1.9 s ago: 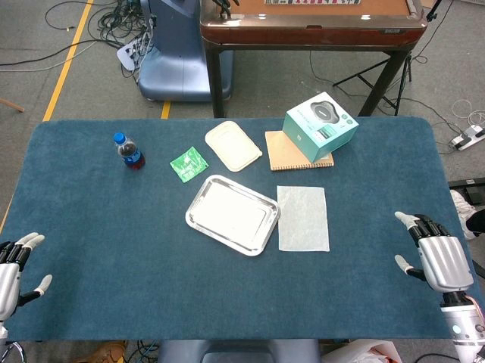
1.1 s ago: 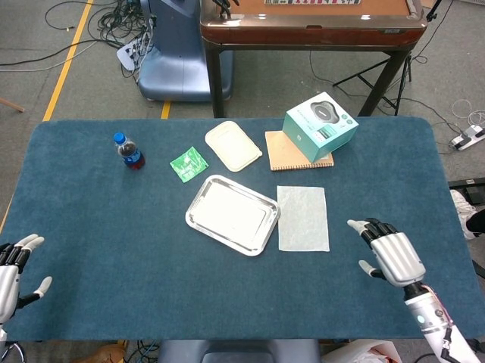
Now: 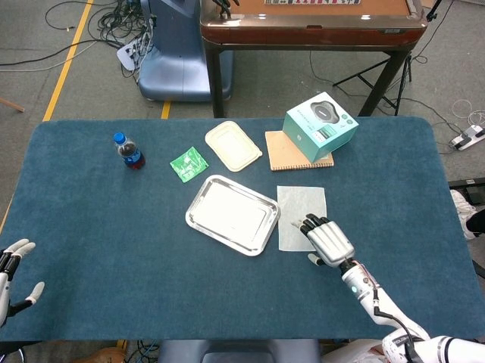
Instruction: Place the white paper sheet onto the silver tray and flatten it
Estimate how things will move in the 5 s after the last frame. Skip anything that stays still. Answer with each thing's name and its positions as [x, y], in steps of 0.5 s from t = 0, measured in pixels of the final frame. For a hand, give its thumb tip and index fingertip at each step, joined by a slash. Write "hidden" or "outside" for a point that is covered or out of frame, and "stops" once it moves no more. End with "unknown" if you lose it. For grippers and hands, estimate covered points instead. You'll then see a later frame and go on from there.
white paper sheet: [302, 219] [302, 219] [302, 219] [302, 217] [301, 215] [299, 210] [298, 206] [300, 202] [300, 196] [280, 192] [255, 206]
right robot hand: [309, 255]/[292, 223] [321, 255]/[302, 225] [318, 253]/[301, 224] [319, 251]/[301, 222] [317, 248]/[301, 220] [313, 240]/[301, 220] [310, 230]/[306, 219] [312, 218]/[311, 213] [317, 203]/[315, 198] [291, 184]/[288, 178] [259, 188]/[256, 182]

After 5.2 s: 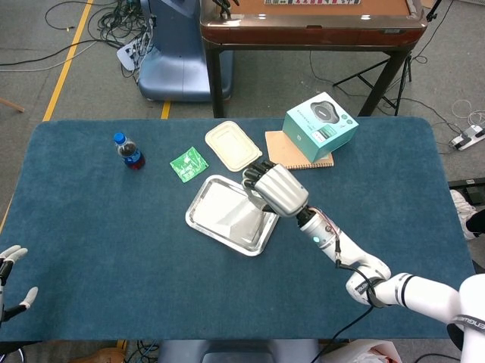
white paper sheet: [245, 213] [234, 216] [240, 221] [243, 217] [237, 217] [232, 219] [234, 219] [238, 215] [240, 214] stops
left robot hand: [36, 288]/[27, 250] [40, 287]/[31, 250] [42, 288]/[34, 250] [43, 288]/[34, 250] [45, 288]/[37, 250] stops
right robot hand: [247, 191]/[244, 186] [255, 222]/[253, 216] [264, 223]/[261, 219] [264, 219]/[261, 215] [256, 222]/[253, 218] [252, 225]/[249, 221] [256, 222]/[253, 218] [262, 219]/[252, 211] [272, 219]/[247, 198] [277, 214]/[252, 193] [279, 213]/[258, 199]

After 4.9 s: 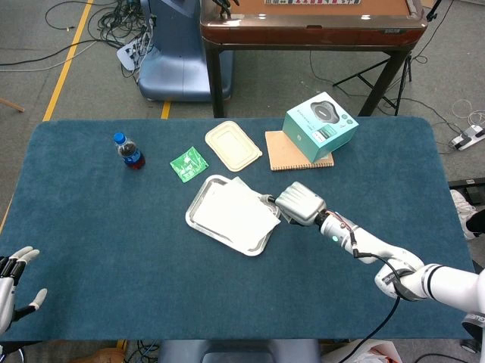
white paper sheet: [242, 214] [242, 214] [242, 214] [237, 215] [232, 217] stops
left robot hand: [45, 290]/[39, 251] [47, 290]/[40, 252] [42, 293]/[35, 256] [37, 295]/[29, 257] [34, 296]/[25, 259] [33, 297]/[24, 260] [35, 296]/[27, 259] [39, 295]/[30, 258] [38, 296]/[29, 259] [39, 296]/[31, 259] [39, 293]/[31, 255]
right robot hand: [280, 213]/[260, 199] [271, 216]/[252, 200] [264, 214]/[246, 199] [255, 214]/[239, 199] [247, 214]/[231, 201] [246, 221]/[228, 208] [249, 235]/[230, 222] [256, 249]/[239, 237] [258, 250]/[241, 237] [261, 246]/[246, 234] [265, 234]/[242, 219]

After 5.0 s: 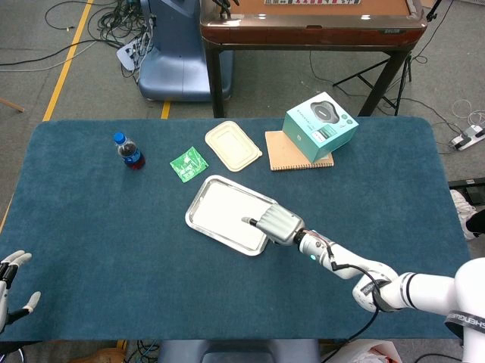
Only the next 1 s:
left robot hand: [39, 293]/[31, 255] [44, 284]/[36, 247] [47, 279]/[40, 241]
right robot hand: [265, 234]/[242, 219] [323, 207]/[305, 181] [376, 222]/[368, 185]

